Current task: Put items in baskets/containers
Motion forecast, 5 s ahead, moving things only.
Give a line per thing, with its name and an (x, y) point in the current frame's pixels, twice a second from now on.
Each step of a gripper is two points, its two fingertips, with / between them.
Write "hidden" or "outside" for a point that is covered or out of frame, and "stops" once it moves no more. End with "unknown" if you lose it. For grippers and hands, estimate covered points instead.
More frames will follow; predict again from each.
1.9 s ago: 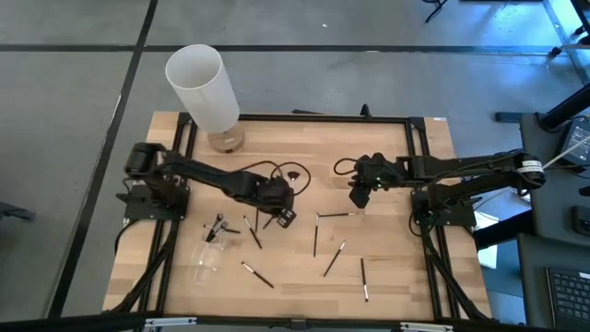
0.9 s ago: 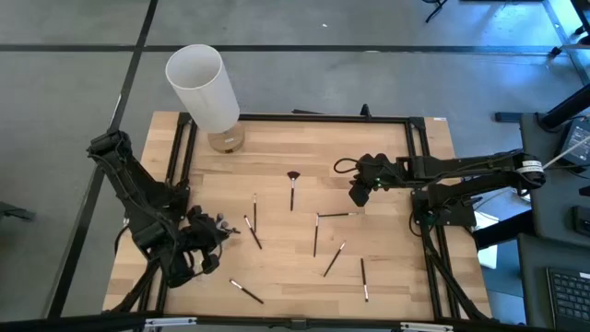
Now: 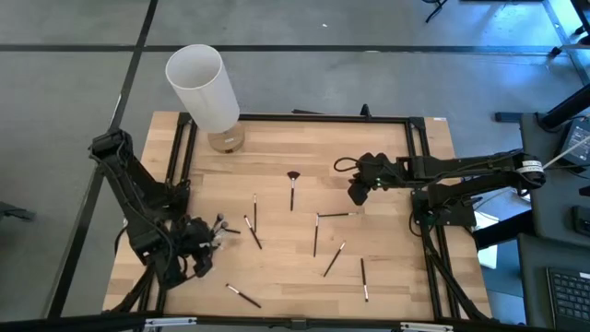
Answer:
black makeup brush with silver ferrule: (243, 296) (244, 295) (245, 295) (245, 294) (245, 294) (245, 294) (248, 290) (249, 287) hidden (297, 226) (315, 211)
robot's left gripper: (214, 241)/(218, 248) (239, 208)/(244, 215) (240, 186)/(246, 193) stops
robot's right gripper: (350, 181)/(353, 176) (307, 211)/(309, 205) (267, 264)/(268, 257) (242, 291)/(242, 283) (239, 301)/(239, 284) (243, 300)/(242, 281) (251, 290)/(251, 272) (259, 283)/(259, 278) (265, 275)/(265, 273) (303, 226)/(303, 224) (320, 217)/(321, 215)

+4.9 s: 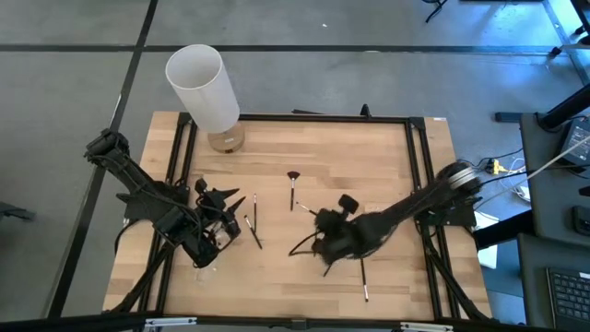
black makeup brush with silver ferrule: (314, 214) (319, 197) (321, 196) (324, 198) (328, 202) (319, 205) (311, 208) (306, 204) (301, 199) hidden hidden
robot's left gripper: (240, 190)/(246, 196) (263, 186)/(269, 193) (302, 191)/(305, 198) (312, 197)/(314, 206) (312, 194)/(315, 208) (313, 196)/(312, 210) (312, 202)/(312, 211) (312, 203)/(312, 205) (292, 190)/(293, 191) (251, 225)/(251, 226) (216, 234)/(216, 236)
robot's right gripper: (321, 217)/(322, 215) (321, 203)/(321, 201) (321, 198)/(321, 196) (323, 203)/(323, 201) (329, 206)/(329, 205) (321, 209)/(320, 207) (312, 212)/(312, 210) (312, 213)/(312, 211) (308, 205)/(308, 198) stops

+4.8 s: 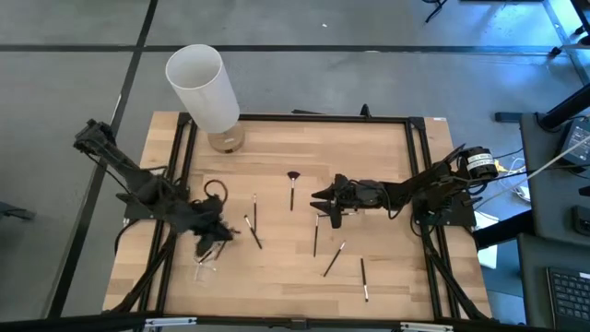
black makeup brush with silver ferrule: (224, 243) hidden hidden hidden (209, 252) stops
robot's left gripper: (233, 238)/(233, 239) (214, 228)/(214, 229) (220, 238)/(220, 240) (221, 240)/(222, 242) (235, 232)/(238, 238) (269, 218)/(273, 223) (254, 226)/(262, 227) (252, 202)/(258, 203) (245, 219)/(253, 220) (244, 222)/(252, 224) (250, 222)/(253, 222)
robot's right gripper: (309, 203)/(311, 196) (309, 204)/(311, 197) (310, 206)/(311, 198) (310, 207)/(311, 199) (309, 202)/(310, 194) (327, 180)/(329, 173) (343, 171)/(348, 165) stops

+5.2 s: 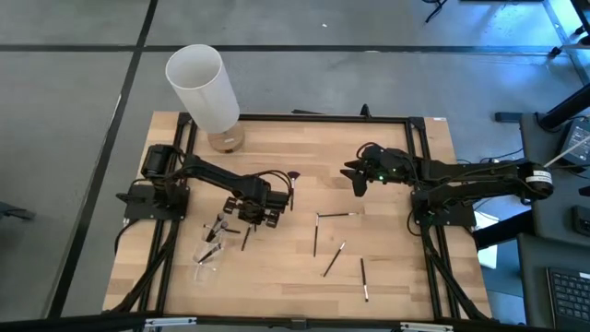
black makeup brush with silver ferrule: (248, 232) (248, 231) hidden hidden hidden hidden hidden hidden (211, 251) hidden (210, 255)
thin black makeup brush: (255, 213) (258, 212) (266, 208) (277, 203) (286, 199) stops
robot's left gripper: (252, 221)/(254, 222) (252, 221)/(254, 222) (262, 212)/(263, 213) (272, 195)/(273, 196) (257, 215)/(258, 217) (232, 226)/(233, 228) (218, 226)/(219, 227) (214, 230)/(215, 232) (215, 243)/(215, 244) (210, 241)/(215, 247) (236, 220)/(242, 226)

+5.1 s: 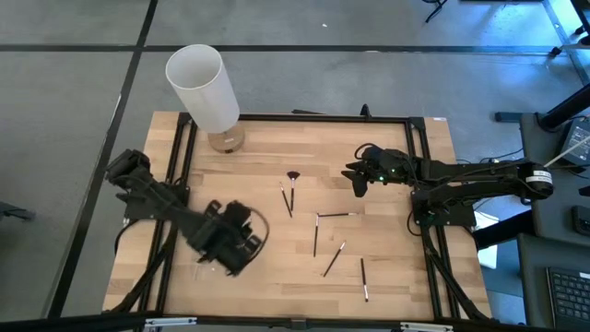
slim black makeup brush with small tip: hidden hidden hidden hidden hidden hidden hidden (254, 234) (273, 231) (275, 228) hidden
robot's left gripper: (244, 218)/(250, 223) (256, 224)/(261, 231) (243, 201)/(247, 206) (240, 194)/(244, 197) (234, 188)/(238, 192) (236, 186)/(239, 189) (234, 187)/(238, 191) (231, 197)/(234, 200) stops
robot's right gripper: (342, 172)/(346, 166) (336, 179)/(339, 172) (293, 210)/(294, 201) (246, 232)/(248, 222) (232, 235)/(234, 225) (235, 235)/(236, 228) (241, 230)/(241, 229) (269, 222)/(269, 220) (295, 230)/(295, 227) (279, 233)/(279, 226) (274, 227)/(276, 220)

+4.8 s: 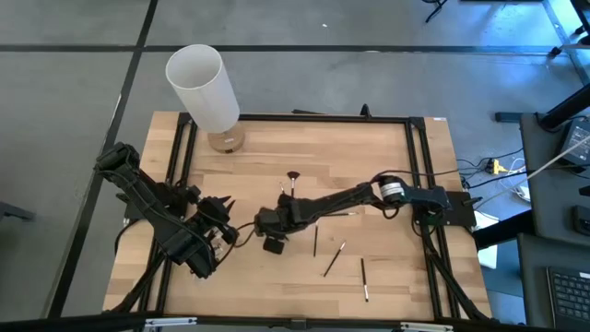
robot's left gripper: (231, 197)/(234, 200) (232, 196)/(235, 199) (231, 197)/(234, 200) (232, 201)/(235, 204) (261, 198)/(264, 202) (277, 204)/(280, 209) (299, 201)/(304, 213) (309, 197)/(313, 210) (316, 201)/(317, 214) (316, 204)/(317, 211) (321, 204)/(321, 211)
robot's right gripper: (272, 227)/(274, 220) (277, 226)/(278, 224) (280, 228)/(280, 227) (303, 221)/(304, 219) (301, 215)/(301, 213) (308, 211)/(308, 209) (312, 204)/(312, 202) (317, 208)/(317, 206) stops

